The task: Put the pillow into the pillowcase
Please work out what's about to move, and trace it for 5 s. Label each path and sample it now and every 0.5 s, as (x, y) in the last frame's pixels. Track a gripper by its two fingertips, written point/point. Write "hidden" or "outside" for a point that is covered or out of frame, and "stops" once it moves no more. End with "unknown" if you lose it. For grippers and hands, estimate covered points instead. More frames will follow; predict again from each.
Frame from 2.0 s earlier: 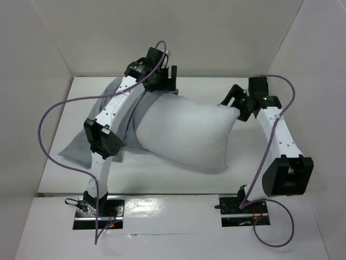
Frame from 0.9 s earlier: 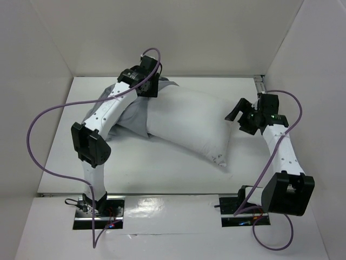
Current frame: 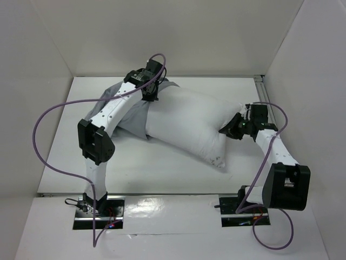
white pillow: (184, 120) (169, 110) (172, 109) (175, 109) (176, 108) (176, 108) (177, 109) (180, 122) (182, 134) (168, 149) (164, 142)
grey pillowcase: (127, 108) (134, 86) (132, 86) (130, 89) (130, 90) (130, 90) (130, 91) (139, 96) (147, 101) (125, 125) (118, 115)
robot's left gripper: (150, 100)/(150, 100) (203, 106)/(203, 106) (180, 101)/(193, 103) (132, 135)/(148, 134) (129, 139)/(144, 134) (140, 128)/(140, 128) (150, 121)/(150, 121) (188, 105)/(188, 105) (180, 109)/(180, 109) (175, 89)/(187, 90) (140, 98)/(158, 100)
robot's right gripper: (219, 131)/(221, 133) (196, 122)/(196, 122) (195, 123)/(195, 123) (201, 106)/(214, 114) (204, 115)/(218, 123) (204, 120)/(218, 127) (198, 132)/(202, 134) (192, 116)/(192, 116) (205, 137)/(205, 137) (206, 134)/(206, 134) (223, 114)/(236, 125)

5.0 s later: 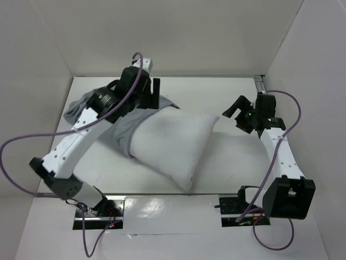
white pillow: (164, 142) (164, 142) (167, 131) (173, 111) (183, 108) (189, 109) (189, 109) (189, 109) (188, 108) (167, 97) (170, 117)
grey pillowcase: (118, 115) (118, 115) (128, 104) (146, 86) (156, 93) (160, 99) (160, 99) (160, 99) (160, 97) (143, 93) (136, 114)
robot's left gripper: (140, 98)/(158, 100) (119, 133)/(136, 132) (139, 128)/(139, 128) (202, 115)/(202, 115) (171, 119)/(188, 124) (145, 148)/(160, 149) (166, 144)/(181, 150) (174, 135)/(177, 136) (174, 132)/(174, 132) (191, 123)/(191, 123) (197, 105)/(197, 105)
robot's right gripper: (223, 114)/(236, 125) (202, 146)/(215, 151) (185, 152)/(187, 153) (188, 131)/(189, 131) (205, 117)/(215, 124) (216, 121)/(231, 129) (217, 127)/(233, 136) (215, 130)/(230, 138) (206, 142)/(220, 149) (197, 123)/(197, 123) (204, 117)/(204, 117)

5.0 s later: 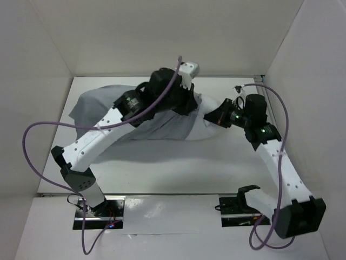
white pillow: (169, 117) (184, 125) (191, 117) (192, 114) (192, 114) (192, 113) (185, 106) (174, 106) (163, 105) (164, 108) (164, 108)
grey pillowcase: (135, 114) (154, 110) (156, 107) (159, 99) (159, 97) (160, 97) (162, 97) (152, 97) (142, 98) (146, 100) (146, 100)
robot's left gripper: (197, 105)/(197, 105) (186, 87)/(188, 87) (177, 86)/(195, 92) (176, 110)/(189, 113) (186, 107)/(199, 110) (197, 115)/(198, 115) (226, 130)/(226, 130) (222, 120)/(222, 120) (187, 133)/(197, 138) (151, 154)/(164, 158) (161, 155)/(175, 158)
robot's right gripper: (204, 117)/(204, 117) (214, 131)/(214, 131) (224, 96)/(235, 107) (236, 113)/(250, 124) (229, 129)/(243, 140) (224, 134)/(235, 143) (211, 125)/(211, 125) (190, 111)/(190, 111) (180, 117)/(184, 122) (198, 129)/(210, 135) (201, 136)/(214, 141)

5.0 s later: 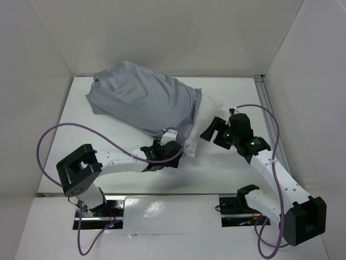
white pillow: (164, 108) (158, 113) (144, 123) (134, 129) (131, 130) (131, 129) (135, 112) (137, 97) (140, 83) (143, 68) (156, 60)
grey pillowcase: (146, 100) (143, 100) (135, 101) (129, 101) (128, 102) (128, 102) (129, 93) (131, 88) (133, 84) (135, 80) (152, 77)
robot's left gripper: (161, 156)/(175, 159) (167, 146)/(167, 146) (122, 134)/(122, 134) (97, 142)/(97, 142) (94, 143)/(94, 143) (95, 144)/(95, 144) (98, 133)/(98, 133) (101, 53)/(101, 53) (95, 24)/(95, 24) (85, 36)/(85, 36) (99, 31)/(99, 31)
robot's right gripper: (201, 135)/(214, 141) (203, 136)/(216, 141) (208, 126)/(222, 129) (177, 149)/(190, 143) (167, 149)/(176, 142) (163, 143)/(165, 141) (178, 124)/(178, 124) (218, 54)/(218, 54) (207, 36)/(207, 36) (203, 49)/(203, 49) (227, 25)/(227, 25)

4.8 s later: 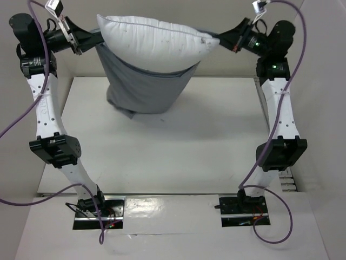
white pillow: (152, 60) (162, 61) (167, 70) (166, 76) (166, 66) (167, 55) (170, 62) (174, 66) (175, 62) (176, 58) (176, 73)
grey pillowcase: (148, 73) (159, 86) (162, 98) (159, 99) (159, 84) (161, 75) (166, 84) (171, 83) (173, 77) (175, 73) (174, 94)
robot's left gripper: (101, 38)/(101, 38) (90, 26)/(90, 26) (109, 43)/(109, 43) (124, 44)/(124, 44) (111, 37)/(111, 37) (90, 28)/(90, 28) (104, 27)/(104, 27) (111, 30)/(111, 30) (125, 37)/(125, 37) (107, 24)/(107, 24) (108, 28)/(108, 28)
robot's right gripper: (214, 37)/(214, 37) (243, 23)/(243, 23) (229, 44)/(229, 44) (232, 32)/(232, 32) (226, 35)/(226, 35) (250, 19)/(250, 19) (251, 16)/(251, 16) (245, 22)/(245, 22) (238, 38)/(238, 38) (251, 24)/(251, 24) (252, 25)/(252, 25)

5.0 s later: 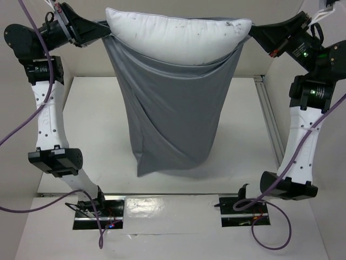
white pillow: (175, 73) (173, 76) (174, 73) (173, 70) (168, 73) (163, 78) (149, 57) (161, 99) (173, 140) (173, 140) (157, 129)
grey pillowcase: (172, 95) (169, 93) (171, 87) (170, 80) (165, 85) (160, 91) (146, 66) (153, 99) (161, 133) (161, 133) (145, 122)
robot's left gripper: (108, 28)/(108, 28) (114, 43)/(114, 43) (126, 41)/(126, 41) (120, 33)/(120, 33) (92, 24)/(92, 24) (101, 33)/(101, 33) (85, 16)/(85, 16) (117, 41)/(115, 46) (169, 87)/(172, 86) (200, 143)/(211, 151) (185, 139)/(199, 148)
robot's right gripper: (252, 26)/(252, 26) (241, 42)/(241, 42) (235, 37)/(235, 37) (240, 38)/(240, 38) (258, 21)/(258, 21) (237, 34)/(237, 34) (219, 29)/(219, 29) (227, 80)/(235, 86) (236, 129)/(238, 131) (229, 147)/(235, 155) (196, 144)/(198, 145)

